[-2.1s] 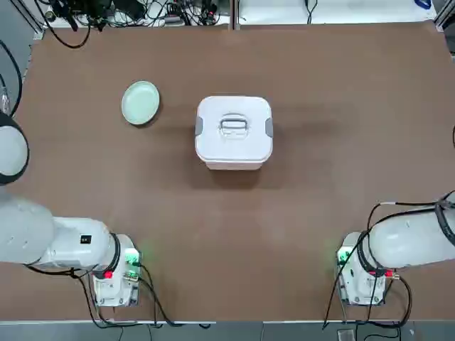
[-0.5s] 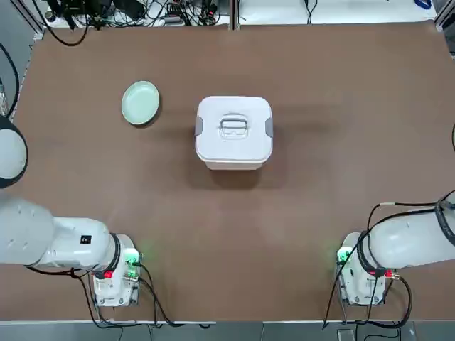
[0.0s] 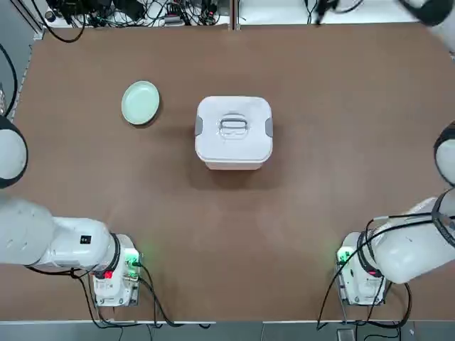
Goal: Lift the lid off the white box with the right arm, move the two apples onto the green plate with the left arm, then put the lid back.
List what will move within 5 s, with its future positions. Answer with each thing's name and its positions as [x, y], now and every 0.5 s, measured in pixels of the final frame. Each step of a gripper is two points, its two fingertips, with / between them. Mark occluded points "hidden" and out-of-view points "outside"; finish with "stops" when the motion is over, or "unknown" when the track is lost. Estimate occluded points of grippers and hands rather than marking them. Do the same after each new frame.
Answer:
white box lid with handle: [234, 129] [234, 129] [234, 129] [234, 129] [234, 129] [234, 129] [234, 129] [234, 129] [234, 128] [239, 121] [254, 104]
right gripper: [317, 26]/[318, 17] [260, 74]/[262, 62] [234, 112]/[235, 100] [234, 120]/[234, 108] [233, 127]/[234, 116] [233, 129]/[234, 118] [233, 128]/[234, 119] [233, 124]/[234, 120] [233, 123]/[233, 120] [237, 115]/[238, 112] [252, 96]/[254, 92]

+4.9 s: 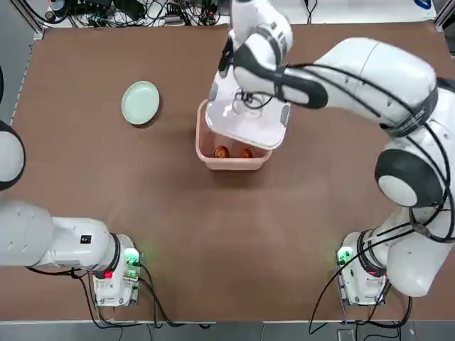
white box lid with handle: [248, 109] [276, 86] [304, 64] [311, 64] [312, 66] [316, 65] [319, 65] stops
left gripper: [65, 17]/[90, 19] [69, 17]/[94, 19] [73, 17]/[98, 19] [101, 21]/[126, 22] [166, 36]/[194, 36] [208, 80]/[234, 79] [231, 118]/[254, 117] [233, 135]/[255, 135] [235, 150]/[257, 150] [236, 153]/[256, 153] [236, 156]/[255, 156]
right gripper: [246, 100]/[247, 97] [276, 79]/[278, 75] [307, 57]/[309, 54] [315, 56]/[317, 53] [316, 57]/[318, 54] [319, 57]/[321, 54] [323, 57]/[325, 54] stops

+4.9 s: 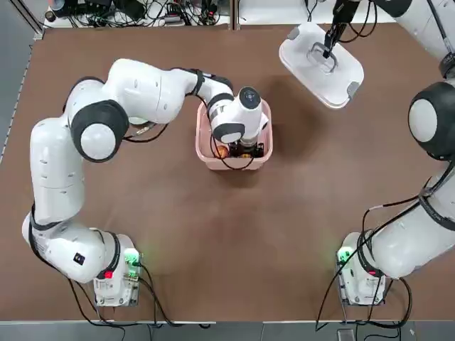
red-yellow apple: [245, 155] [245, 155] [244, 155] [244, 155] [242, 147] [223, 113] [179, 78] [162, 83] [145, 89] [137, 94] [134, 96]
left gripper: [236, 156]/[255, 156] [236, 155]/[254, 155] [237, 155]/[253, 155] [237, 155]/[252, 155] [234, 147]/[250, 147] [214, 110]/[232, 110] [170, 75]/[187, 75] [154, 81]/[170, 80] [138, 88]/[152, 86] [130, 92]/[144, 90] [126, 92]/[142, 91]

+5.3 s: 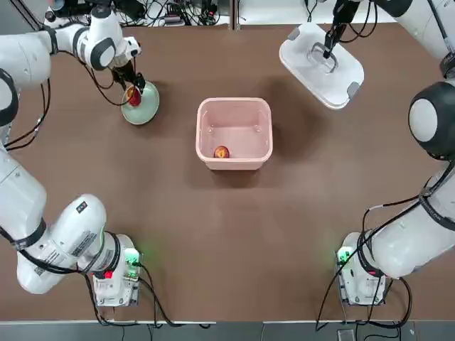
white box lid with handle: [321, 65] [322, 65] [322, 65] [323, 65] [324, 64] [326, 64] [329, 63] stops
red-yellow apple: [221, 153] [221, 153] [221, 153] [221, 153] [221, 153] [221, 153] [221, 153] [221, 153] [221, 153] [221, 151] [217, 135]
left gripper: [124, 90]/[142, 91] [158, 97]/[178, 97] [192, 105]/[214, 104] [208, 118]/[231, 117] [212, 134]/[233, 134] [214, 147]/[235, 149] [212, 152]/[232, 153] [212, 153]/[231, 155] [214, 153]/[230, 154] [214, 151]/[229, 152] [208, 132]/[225, 133]
right gripper: [326, 58]/[328, 55] [326, 58]/[328, 55] [326, 58]/[328, 55] [327, 57]/[329, 54] [329, 57]/[331, 54] [330, 56]/[333, 53] stops

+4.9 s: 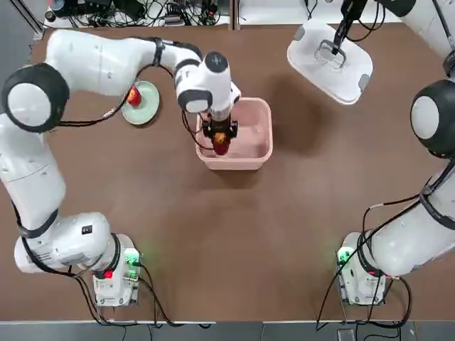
white box lid with handle: [330, 62] [325, 63] [307, 70] [278, 85] [256, 104] [245, 119] [237, 129] [236, 131] stops
red-yellow apple: [220, 143] [201, 103] [165, 82] [151, 82] [146, 89] [148, 97] [149, 102] stops
left gripper: [213, 141]/[229, 141] [192, 98]/[210, 98] [156, 77]/[173, 75] [143, 78]/[159, 75] [138, 86]/[154, 83] [140, 93]/[156, 91] [138, 92]/[154, 92] [129, 78]/[148, 79] [119, 63]/[141, 67] [114, 53]/[136, 56] [109, 42]/[132, 45]
right gripper: [334, 55]/[336, 52] [329, 56]/[331, 53] [311, 64]/[312, 60] [281, 79]/[282, 76] [259, 99]/[260, 95] [248, 115]/[249, 111] [240, 125]/[241, 122] [238, 127]/[238, 124] stops

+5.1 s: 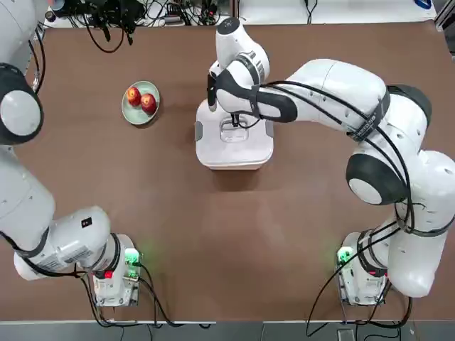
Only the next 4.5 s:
left gripper: [108, 40]/[131, 43] [109, 34]/[132, 37] [106, 30]/[130, 34] [98, 31]/[123, 35] [95, 31]/[120, 35] [93, 29]/[118, 33] [92, 26]/[117, 29] [93, 23]/[118, 25] stops
right gripper: [235, 126]/[236, 123] [235, 126]/[236, 122] [236, 127]/[236, 121] [237, 130]/[237, 120] [238, 131]/[238, 118] [240, 126]/[240, 114] [245, 115]/[245, 103] [263, 87]/[263, 75] [282, 59]/[293, 48] [307, 37]/[328, 27]

